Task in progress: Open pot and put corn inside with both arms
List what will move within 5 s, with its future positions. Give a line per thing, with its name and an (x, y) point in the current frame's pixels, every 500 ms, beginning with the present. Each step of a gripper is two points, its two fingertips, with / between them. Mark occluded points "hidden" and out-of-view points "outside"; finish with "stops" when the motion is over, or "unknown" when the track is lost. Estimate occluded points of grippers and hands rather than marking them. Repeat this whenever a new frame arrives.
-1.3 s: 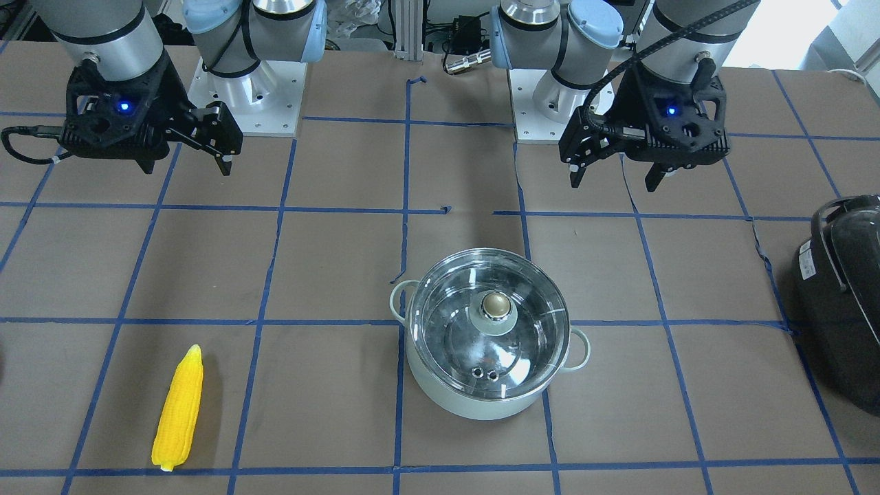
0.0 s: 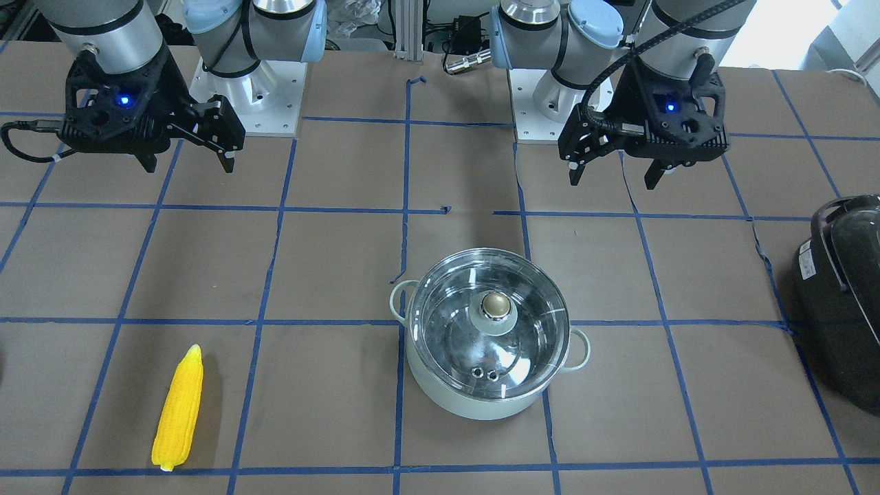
glass pot lid: (490, 320) (490, 320) (490, 320) (490, 320) (490, 320) (490, 320) (490, 320) (490, 320) (497, 320) (536, 319) (574, 318)
robot's left gripper: (643, 186)/(575, 182) (643, 185)/(575, 182) (644, 186)/(575, 183) (649, 182)/(579, 180) (580, 236)/(513, 239) (527, 283)/(463, 285) (528, 303)/(468, 307) (523, 310)/(468, 314) (517, 311)/(472, 315) (519, 314)/(487, 316) (571, 297)/(536, 300)
robot's right gripper: (229, 169)/(158, 168) (228, 170)/(157, 169) (229, 173)/(159, 172) (232, 174)/(162, 174) (236, 191)/(168, 190) (219, 260)/(151, 257) (208, 347)/(144, 344) (211, 391)/(150, 388) (215, 400)/(158, 400) (210, 404)/(157, 403) (195, 408)/(169, 407)

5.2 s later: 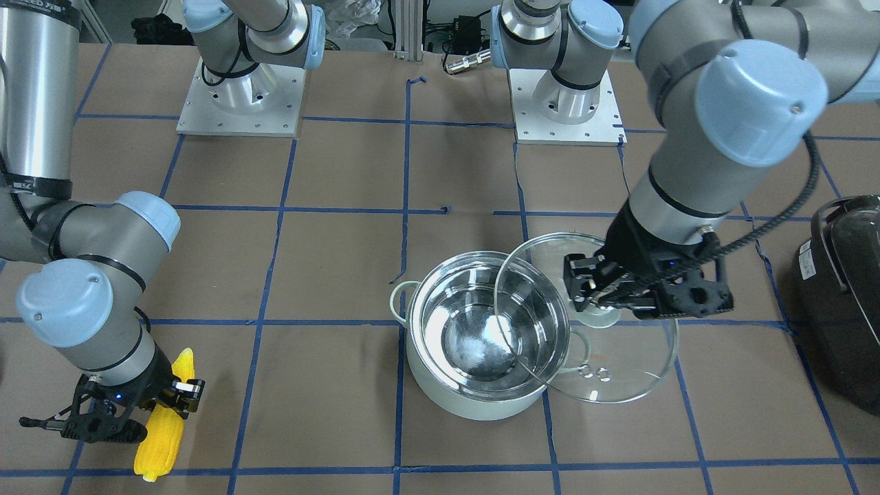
yellow corn cob: (166, 417) (285, 390) (404, 364) (469, 348) (477, 343) (483, 339) stops
glass pot lid: (587, 318) (631, 320) (675, 323) (694, 325) (689, 326) (684, 328) stops
robot's left gripper: (611, 302)/(577, 305) (712, 314)/(682, 315) (727, 319)/(699, 317) (716, 318)/(690, 317) (709, 320)/(684, 321) (707, 320)/(682, 322) (706, 321)/(677, 324) (708, 309)/(663, 316) (682, 247)/(625, 256) (638, 190)/(571, 193) (640, 186)/(571, 187)
robot's right gripper: (188, 411)/(164, 410) (263, 389)/(239, 386) (430, 342)/(406, 341) (494, 325)/(472, 326) (499, 319)/(469, 321) (513, 314)/(454, 317) (442, 296)/(374, 293) (315, 254)/(244, 248) (272, 211)/(200, 208) (268, 184)/(198, 181) (271, 163)/(204, 161)

